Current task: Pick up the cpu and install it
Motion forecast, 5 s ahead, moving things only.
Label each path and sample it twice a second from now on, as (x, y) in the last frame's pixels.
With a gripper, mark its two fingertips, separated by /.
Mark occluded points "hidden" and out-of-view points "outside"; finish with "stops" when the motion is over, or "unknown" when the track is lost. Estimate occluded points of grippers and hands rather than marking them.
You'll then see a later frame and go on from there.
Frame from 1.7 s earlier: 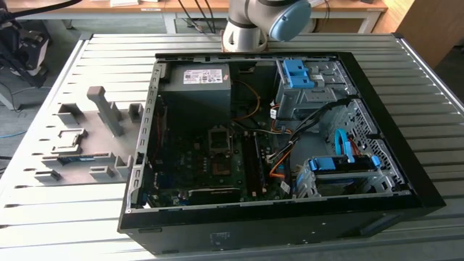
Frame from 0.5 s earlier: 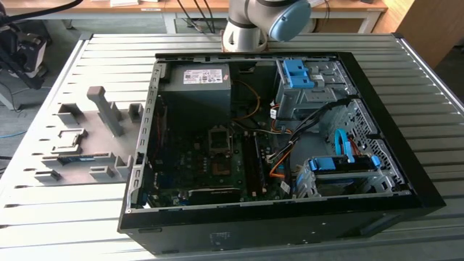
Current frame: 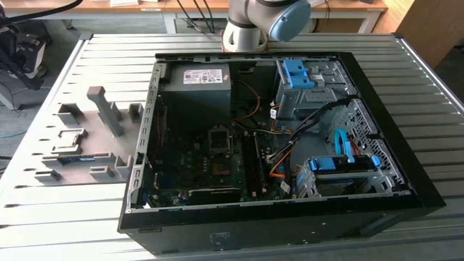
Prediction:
gripper: (39, 90)/(39, 90) (38, 90)/(38, 90) (37, 91)/(37, 91) (36, 92)/(36, 92) (35, 93)/(35, 93) (34, 94)/(34, 94) (33, 94)/(33, 94) (32, 95)/(32, 95) (31, 96)/(31, 96) stops

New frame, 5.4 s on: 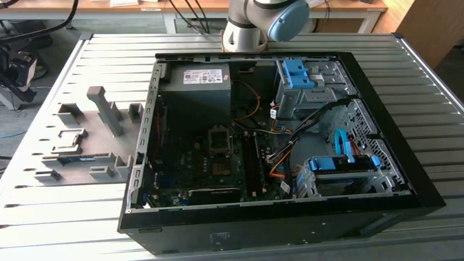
gripper: (32, 102)/(32, 102) (35, 105)/(35, 105) (37, 108)/(37, 108) (41, 111)/(41, 111) (45, 114)/(45, 114) (49, 116)/(49, 116) (53, 118)/(53, 118) (56, 121)/(56, 121) (59, 124)/(59, 124) (60, 126)/(60, 126) (61, 128)/(61, 128)

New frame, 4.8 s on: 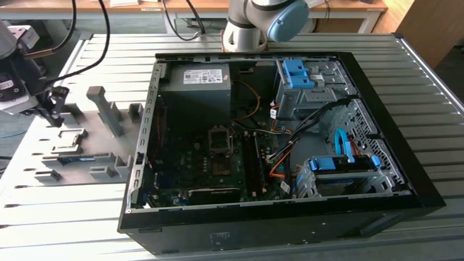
gripper: (61, 127)/(61, 127) (62, 129)/(62, 129) (63, 130)/(62, 130) (63, 130)/(62, 130) (63, 130)/(63, 130) (66, 130)/(59, 130) (70, 129)/(54, 130) (73, 128)/(50, 130) (74, 129)/(51, 131) (76, 131)/(53, 133) (77, 133)/(55, 135)

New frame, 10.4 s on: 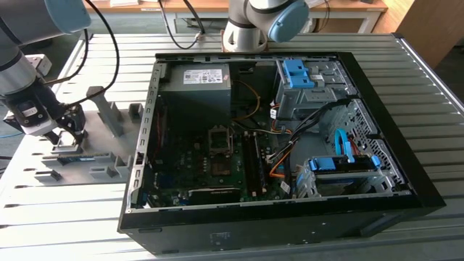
square silver CPU: (67, 140) (67, 140) (67, 139) (66, 138) (65, 136) (63, 135) (62, 133) (60, 131) (59, 130) (57, 128) (56, 127)
gripper: (83, 141)/(61, 144) (82, 142)/(61, 144) (80, 142)/(64, 144) (80, 142)/(64, 144) (80, 142)/(64, 144) (79, 141)/(62, 143) (75, 136)/(58, 138) (73, 134)/(55, 136) (72, 133)/(54, 135) (71, 131)/(53, 133) (69, 130)/(51, 132)

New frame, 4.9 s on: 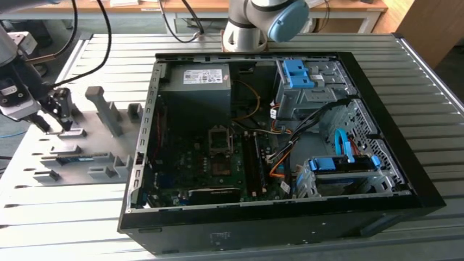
square silver CPU: (56, 127) (55, 126) (54, 124) (53, 124) (52, 123) (51, 122) (50, 121) (49, 120) (48, 119) (46, 116) (45, 115)
gripper: (70, 130)/(52, 132) (69, 129)/(50, 131) (68, 128)/(49, 130) (67, 127)/(49, 129) (66, 126)/(48, 128) (65, 125)/(47, 127) (64, 124)/(46, 126) (63, 123)/(45, 125) (62, 122)/(44, 124) (61, 120)/(42, 122) (59, 118)/(40, 121)

